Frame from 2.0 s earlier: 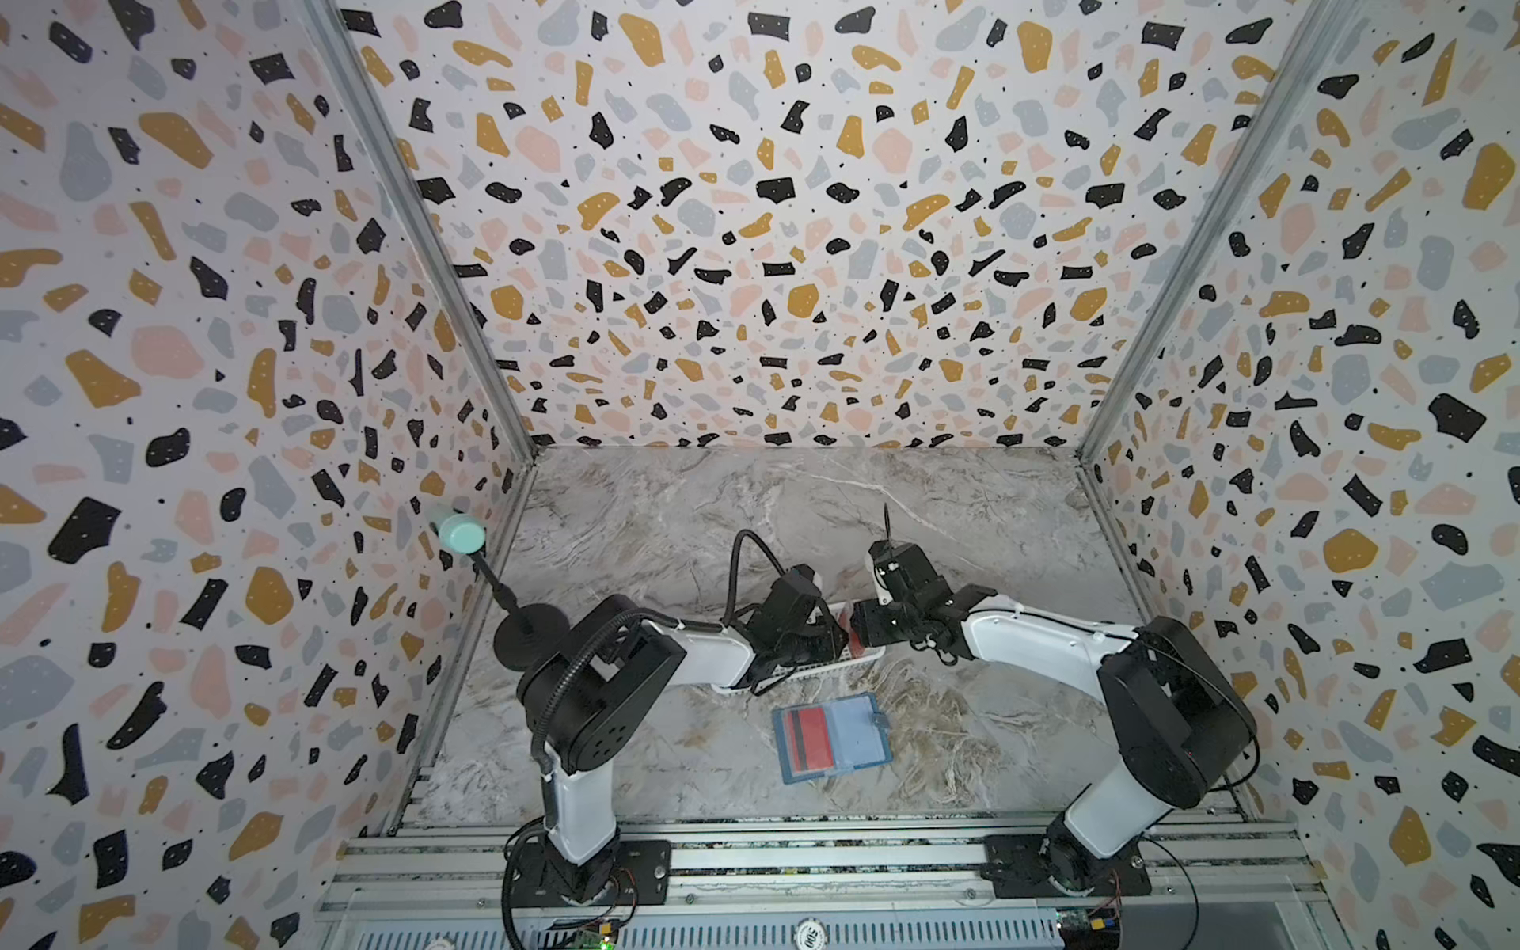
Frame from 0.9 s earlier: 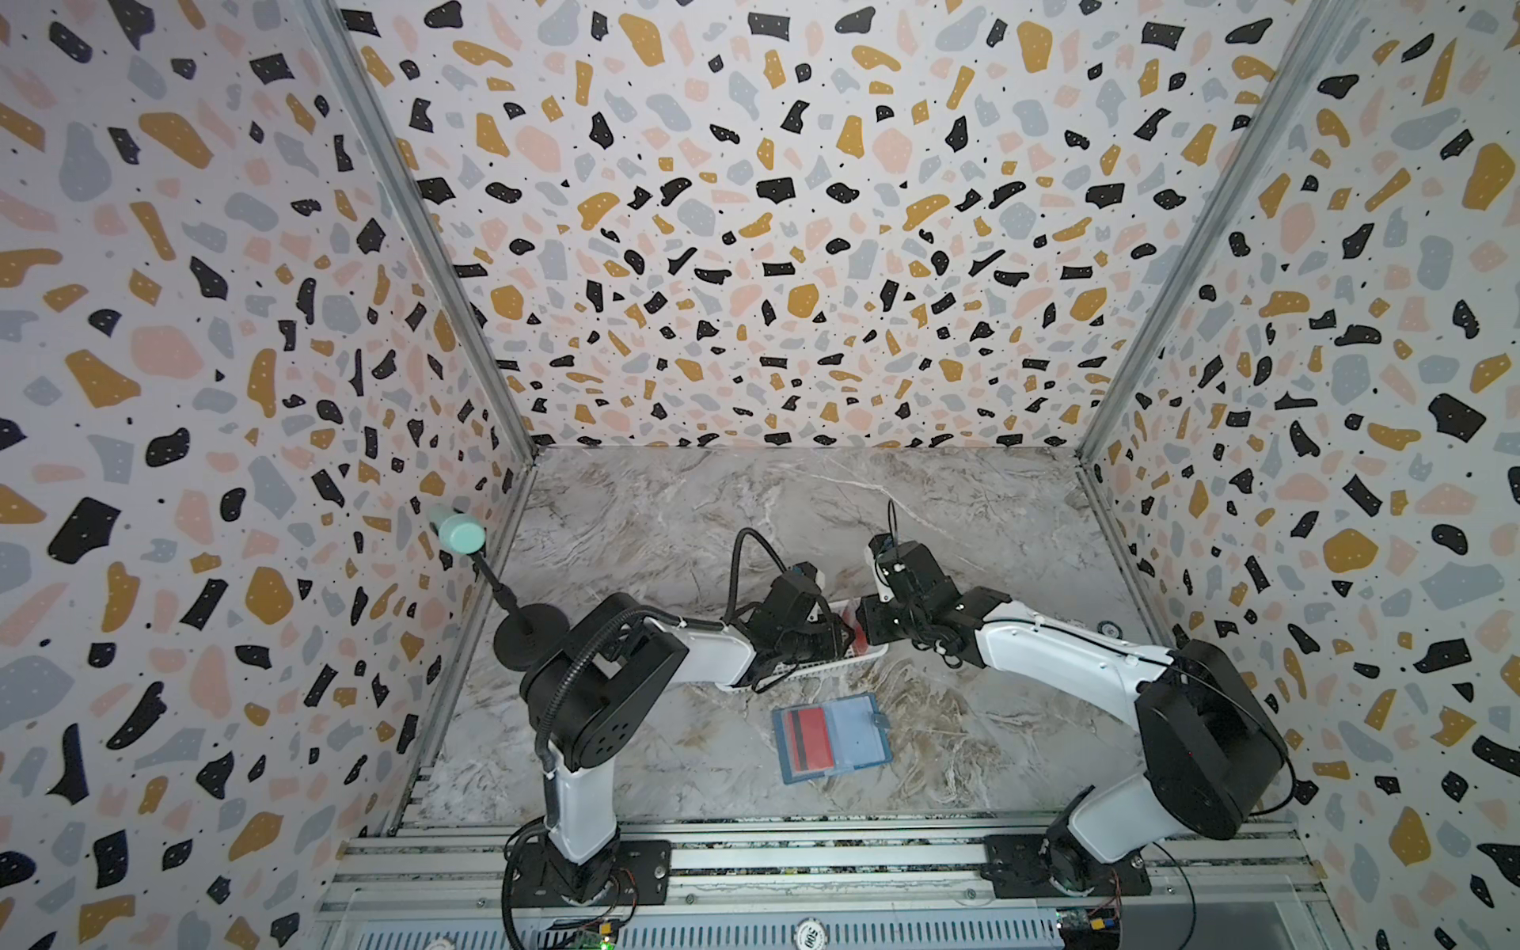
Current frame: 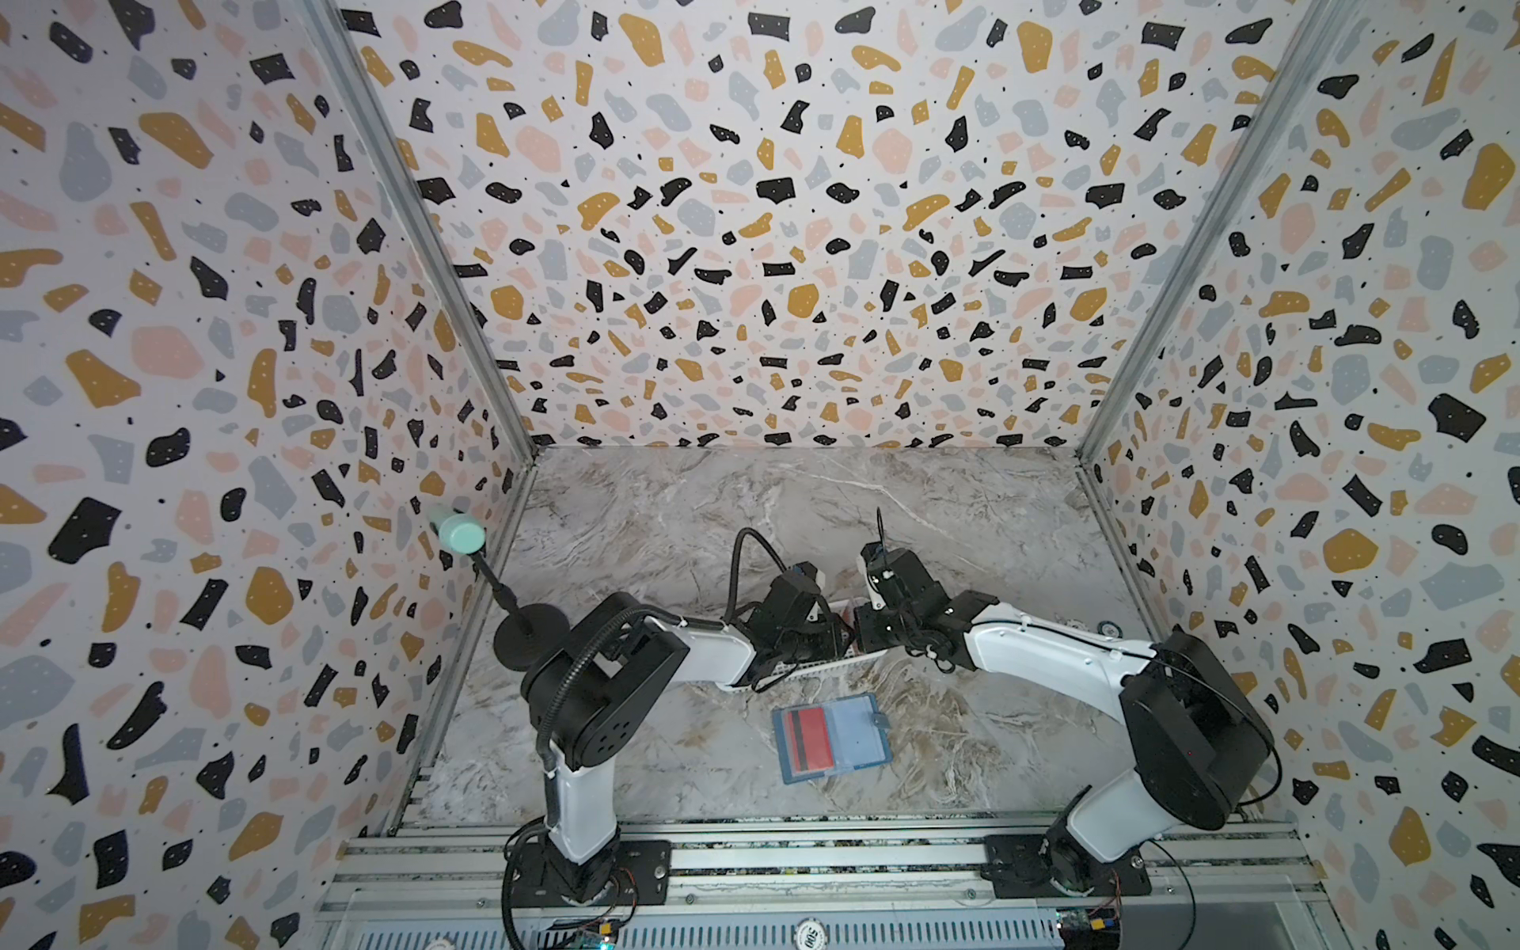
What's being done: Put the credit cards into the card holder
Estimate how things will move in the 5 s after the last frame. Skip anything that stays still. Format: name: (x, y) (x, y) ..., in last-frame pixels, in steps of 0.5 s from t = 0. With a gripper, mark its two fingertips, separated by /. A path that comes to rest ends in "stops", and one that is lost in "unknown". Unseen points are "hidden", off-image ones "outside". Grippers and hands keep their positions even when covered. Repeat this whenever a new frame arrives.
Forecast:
red and white credit card: (853, 627) (853, 627) (866, 620) (876, 633) (877, 662) (872, 667) (869, 674) (867, 672) (864, 674) (857, 673) (846, 677)
robot's left gripper: (837, 640)/(855, 638) (832, 641)/(851, 639) (816, 636)/(835, 634) (803, 668)/(818, 667) (835, 673)/(844, 672) (841, 665)/(847, 664) (847, 666)/(849, 665) (852, 669)/(853, 668) (851, 669)/(852, 669) (849, 672)/(849, 672) (835, 681)/(835, 681)
robot's right gripper: (861, 618)/(861, 618) (862, 616)/(863, 616) (871, 598)/(871, 598) (891, 626)/(891, 626) (894, 653)/(894, 653) (891, 655)/(891, 655) (887, 661)/(887, 661) (886, 660)/(887, 660) (886, 662)/(886, 662) (885, 666)/(886, 666) (893, 680)/(898, 680)

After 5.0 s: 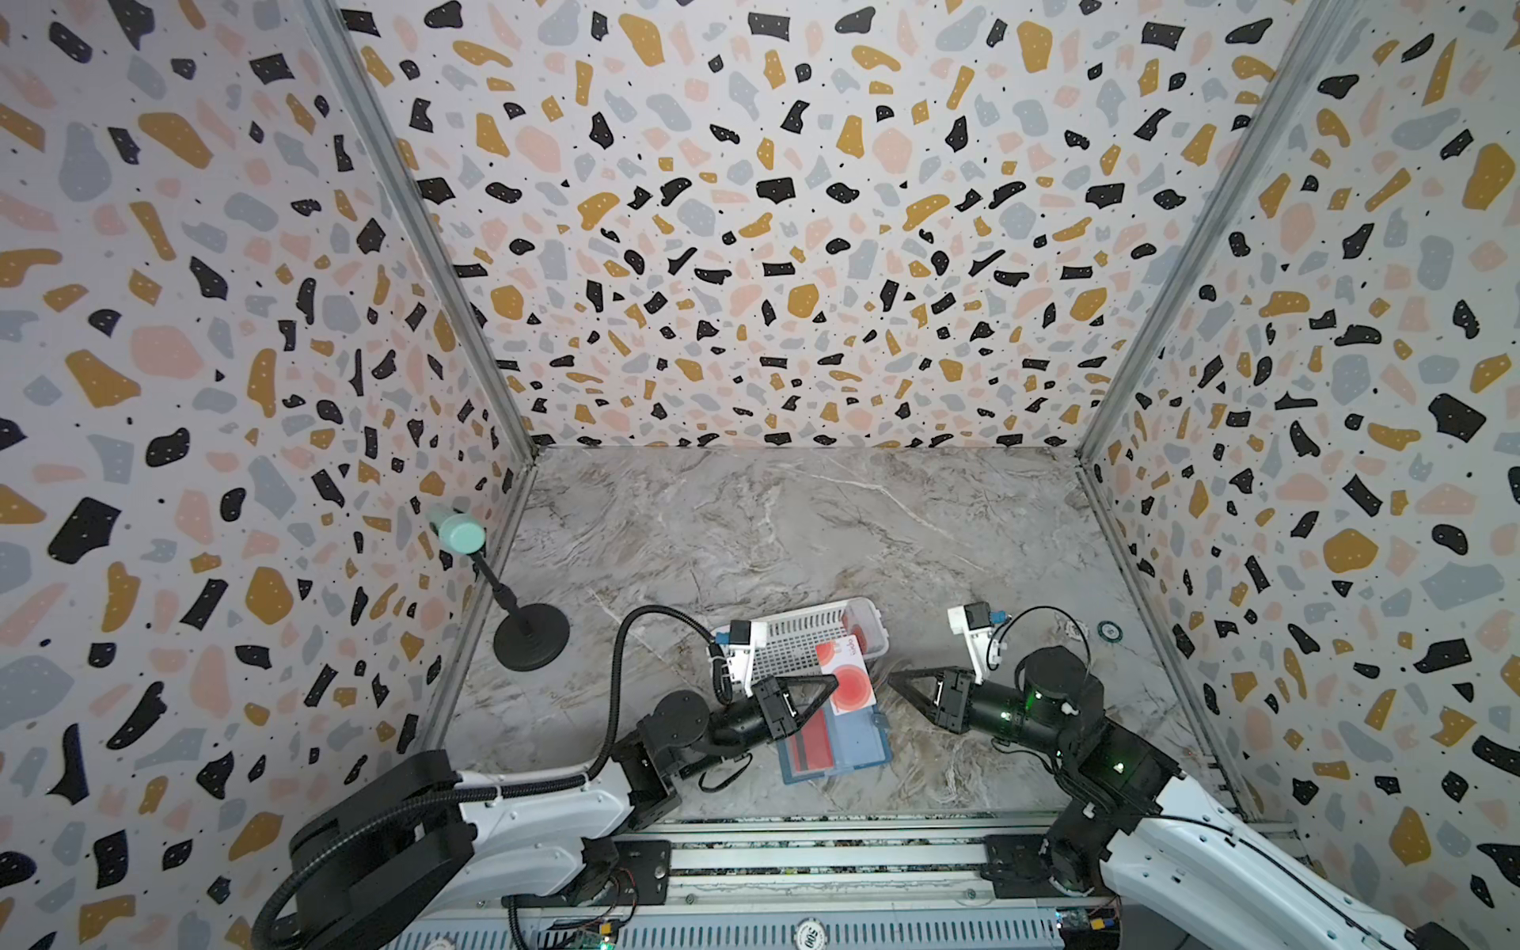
red and white credit card: (846, 677) (838, 705) (831, 722) (828, 727) stops
robot's left gripper: (835, 681)/(835, 681) (829, 710)/(829, 710) (824, 724)/(824, 724) (822, 729)/(822, 729) stops
robot's right gripper: (893, 680)/(898, 680) (892, 716)/(904, 716) (879, 738)/(890, 737) (883, 749)/(891, 748) (883, 753)/(887, 753) (879, 752)/(883, 752) stops

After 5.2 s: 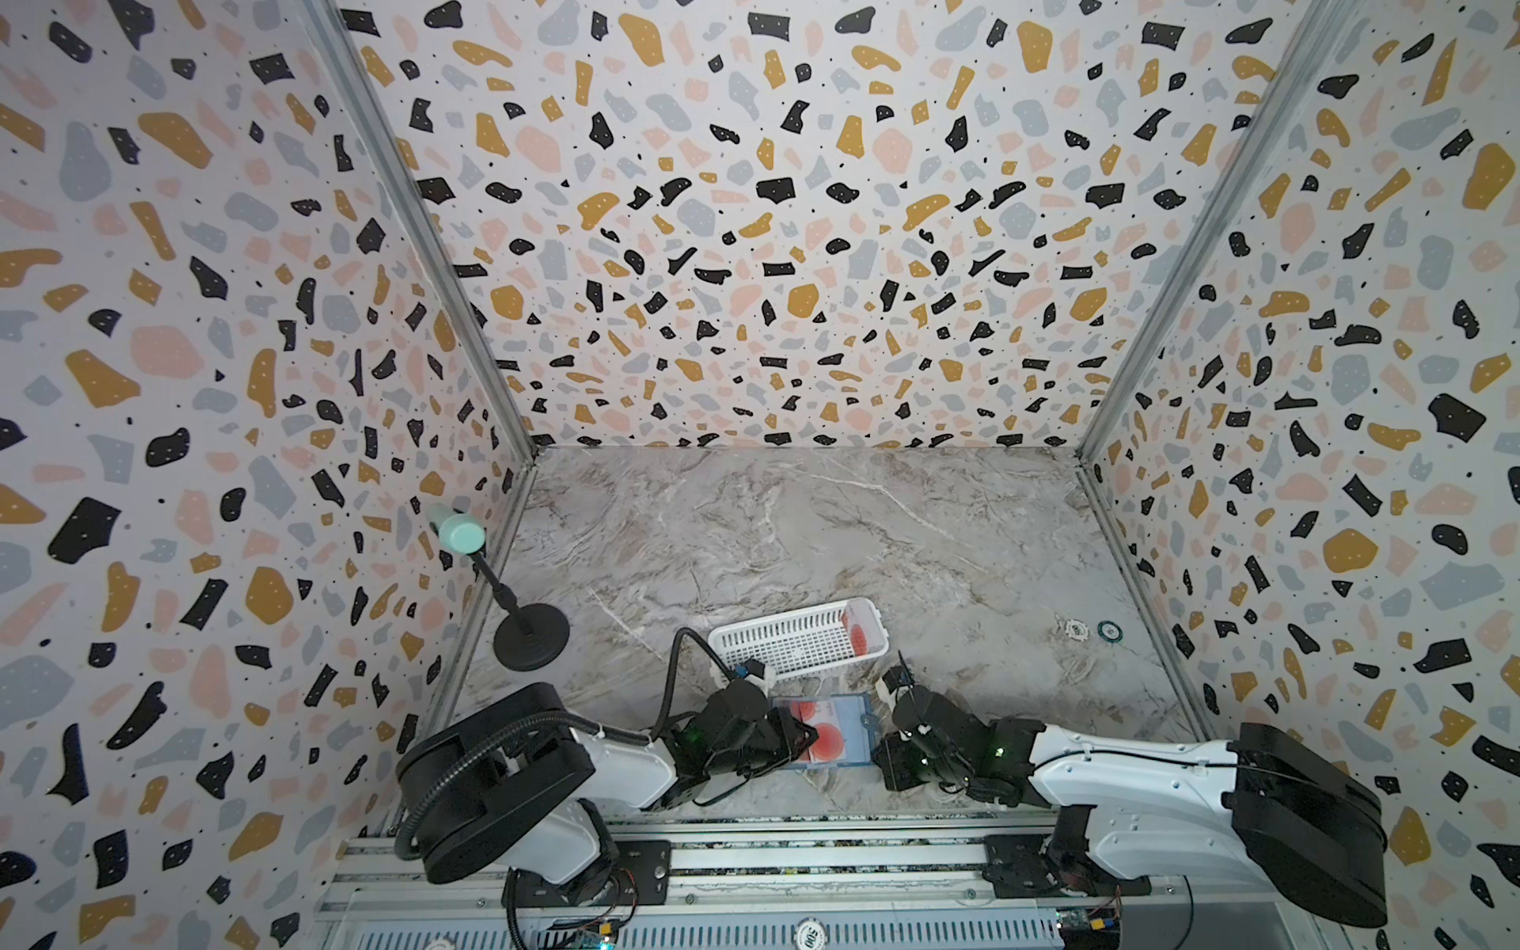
robot's left gripper: (811, 739)/(816, 736) (798, 729)/(813, 724) (800, 725)/(815, 721) (807, 722)/(822, 718) (808, 724)/(822, 721) (805, 730)/(819, 727) (814, 731)/(829, 727) (817, 733)/(830, 730) (820, 733)/(833, 730) (784, 725)/(804, 722) (748, 740)/(775, 733)

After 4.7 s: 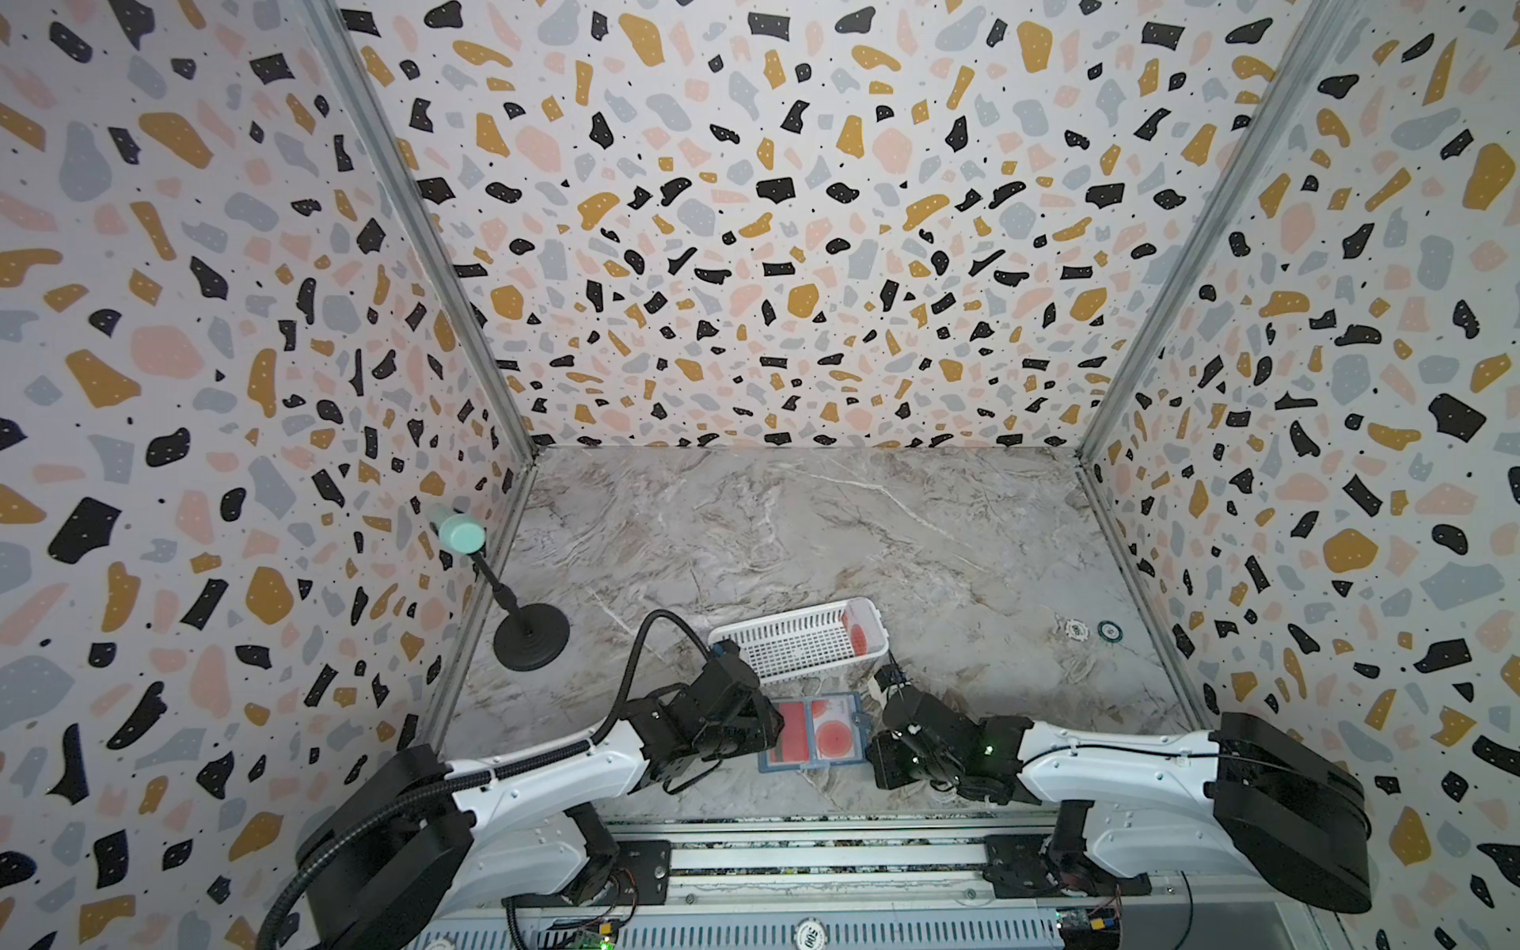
robot's left gripper: (757, 730)/(782, 724) (754, 741)/(781, 734) (761, 731)/(786, 725) (784, 720)/(806, 715) (809, 721)/(830, 717) (817, 724)/(837, 721) (828, 732)/(849, 729) (827, 736)/(842, 734) stops
robot's right gripper: (861, 754)/(863, 754) (859, 753)/(860, 753) (859, 753)/(860, 753) (857, 752)/(862, 751) (854, 744)/(871, 741) (844, 718)/(869, 715) (863, 699)/(876, 698) (862, 705)/(878, 704) (858, 724)/(878, 722) (854, 730)/(875, 726) (848, 734)/(875, 729)

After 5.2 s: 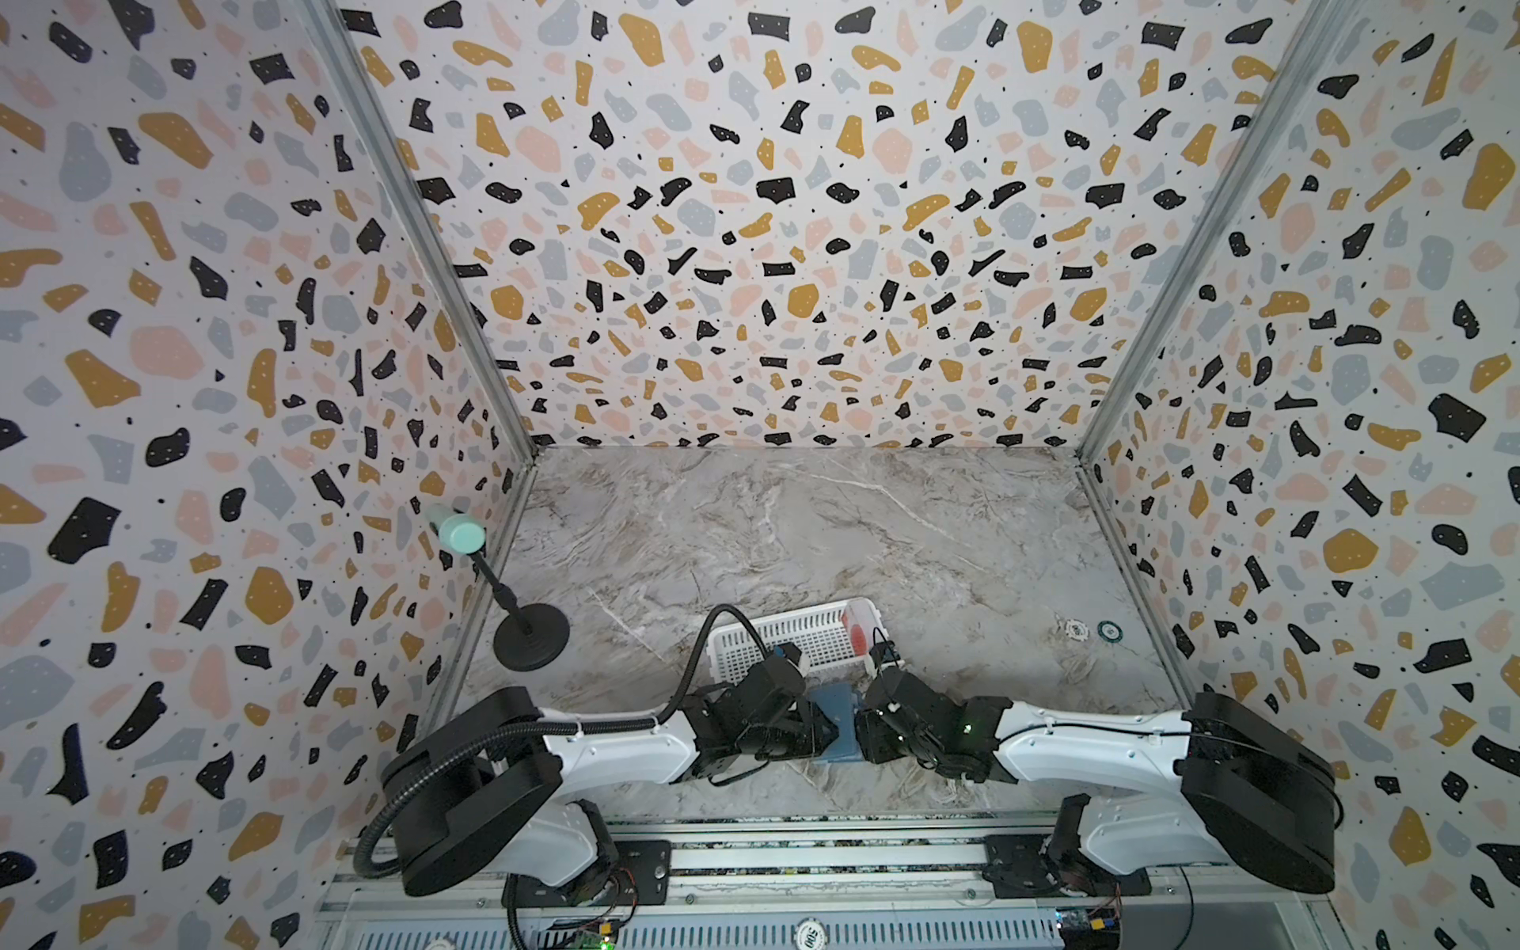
robot's right gripper: (850, 722)/(877, 718) (864, 697)/(883, 696) (868, 706)/(877, 705) (870, 709)/(882, 708) (874, 707)/(877, 707) (862, 708)/(862, 708) (845, 709)/(845, 709) (837, 716)/(838, 716) stops

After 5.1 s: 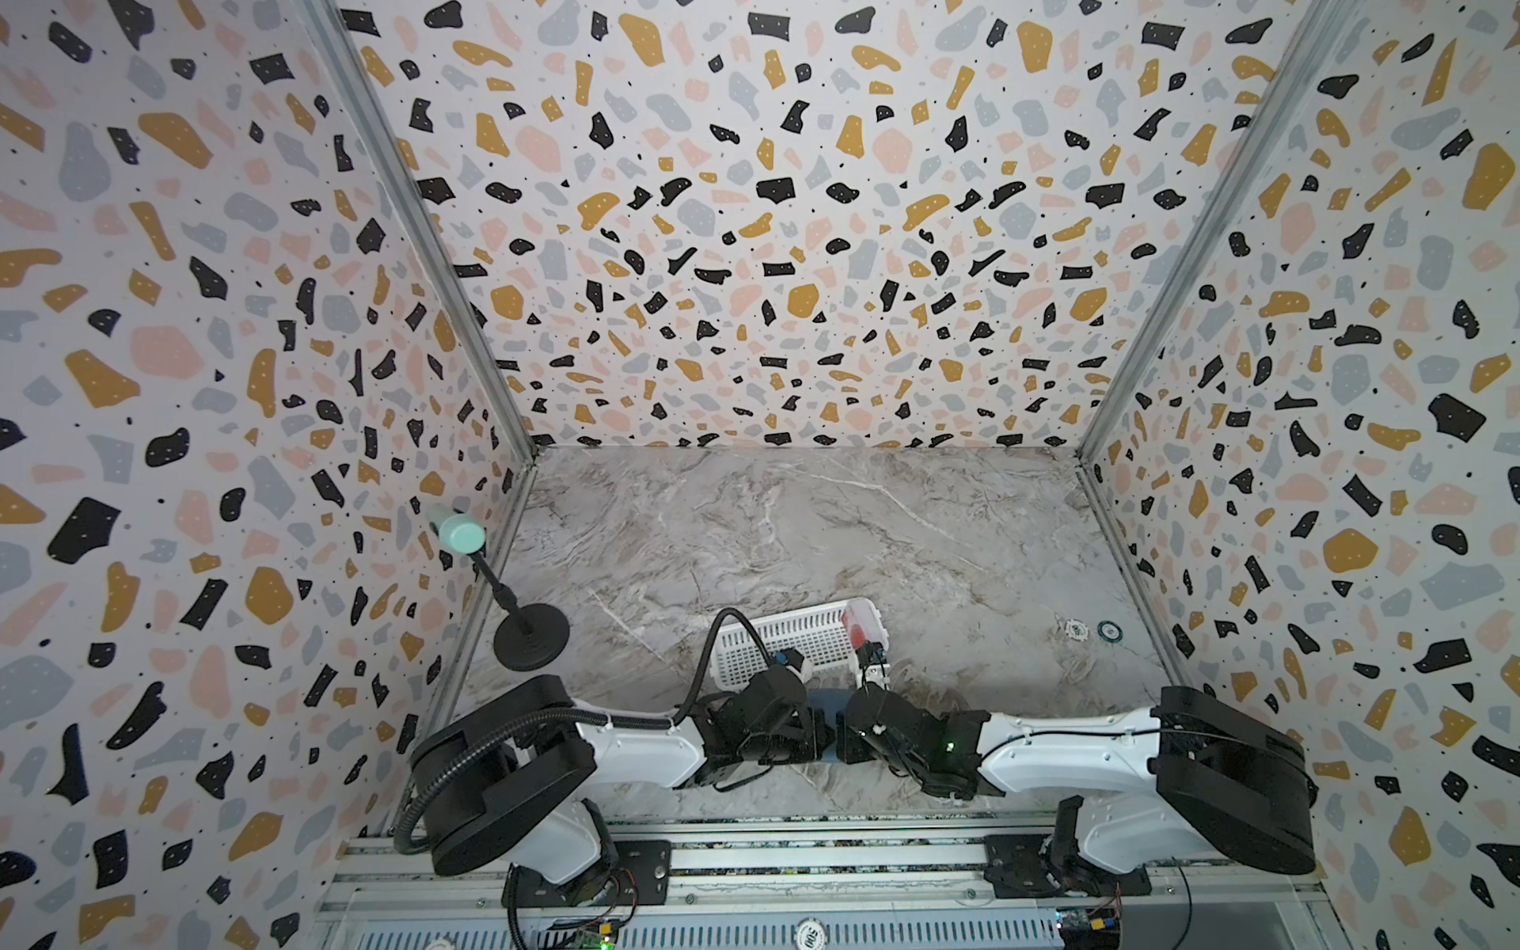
robot's left gripper: (832, 738)/(833, 738) (831, 739)/(832, 739) (831, 740)/(832, 740) (832, 741)/(833, 741) (832, 742)/(833, 742) (830, 737)/(831, 737) (827, 701)/(849, 699) (752, 652)/(802, 640) (667, 617)/(726, 606) (577, 619)/(640, 602) (561, 623)/(625, 608)
robot's right gripper: (834, 719)/(834, 719) (834, 720)/(834, 720) (837, 725)/(837, 725) (836, 727)/(836, 727) (834, 733)/(837, 733) (831, 732)/(854, 727) (852, 705)/(897, 696) (891, 658)/(947, 656) (942, 600)/(1002, 608) (998, 576)/(1059, 590) (1004, 587)/(1065, 598)

